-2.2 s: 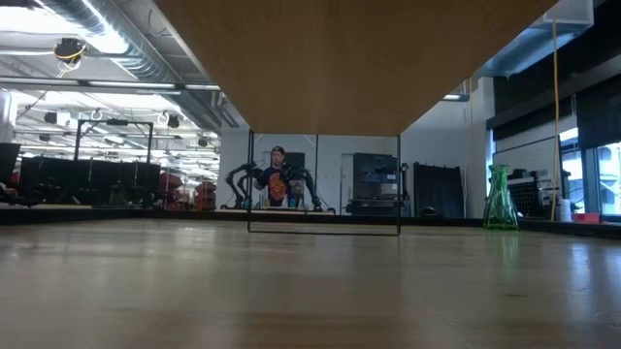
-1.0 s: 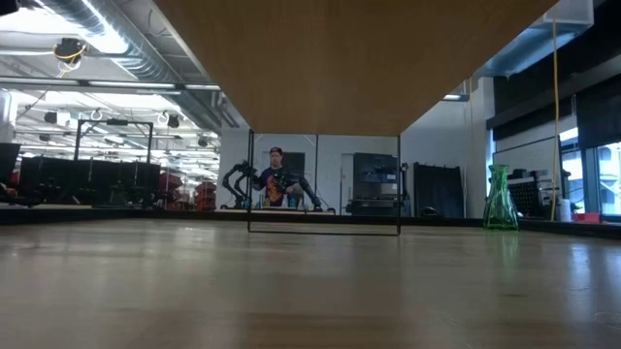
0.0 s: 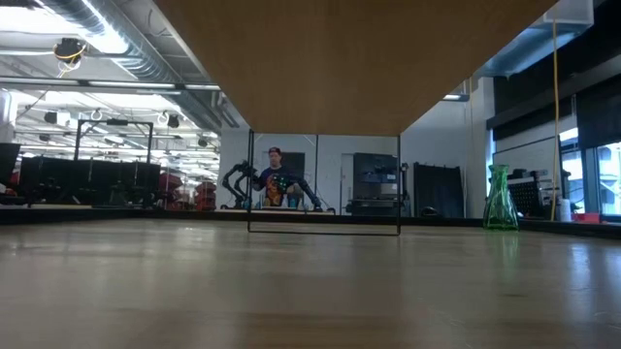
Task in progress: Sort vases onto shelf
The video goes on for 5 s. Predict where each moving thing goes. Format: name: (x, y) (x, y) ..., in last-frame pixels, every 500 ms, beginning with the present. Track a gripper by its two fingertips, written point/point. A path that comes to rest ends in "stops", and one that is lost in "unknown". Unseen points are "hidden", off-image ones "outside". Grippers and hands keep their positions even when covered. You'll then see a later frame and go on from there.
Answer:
robot's right gripper: outside outside outside outside outside outside outside outside outside (445, 57)/(460, 56) (476, 131)/(492, 128)

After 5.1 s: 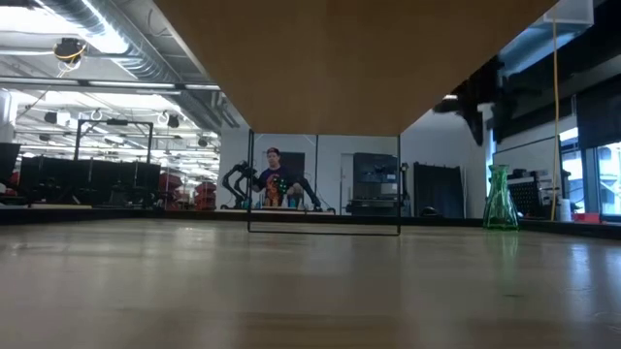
robot's right gripper: (475, 142)/(490, 139) (478, 164)/(494, 162) (466, 154)/(482, 152) (469, 160)/(484, 158) (468, 172)/(483, 170) (476, 175)/(480, 175) (472, 176)/(472, 176) (475, 157)/(475, 157) (480, 99)/(480, 99) (430, 15)/(430, 15) outside

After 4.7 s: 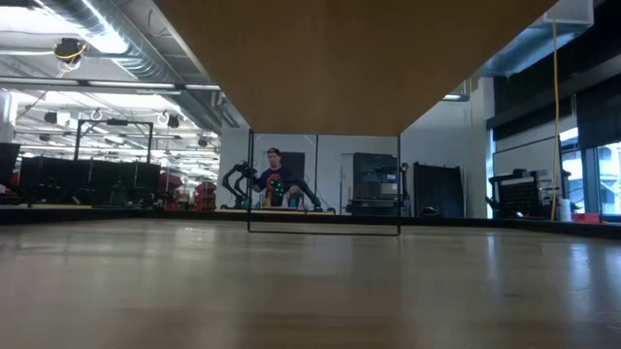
robot's right gripper: (428, 14)/(428, 14) outside outside outside outside outside outside outside outside outside outside

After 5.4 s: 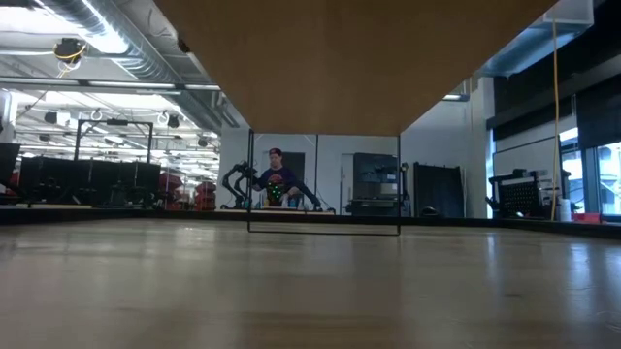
robot's left gripper: (248, 30)/(248, 30) (274, 8)/(274, 8) (290, 7)/(290, 7) (279, 15)/(279, 15) outside outside outside outside outside outside outside

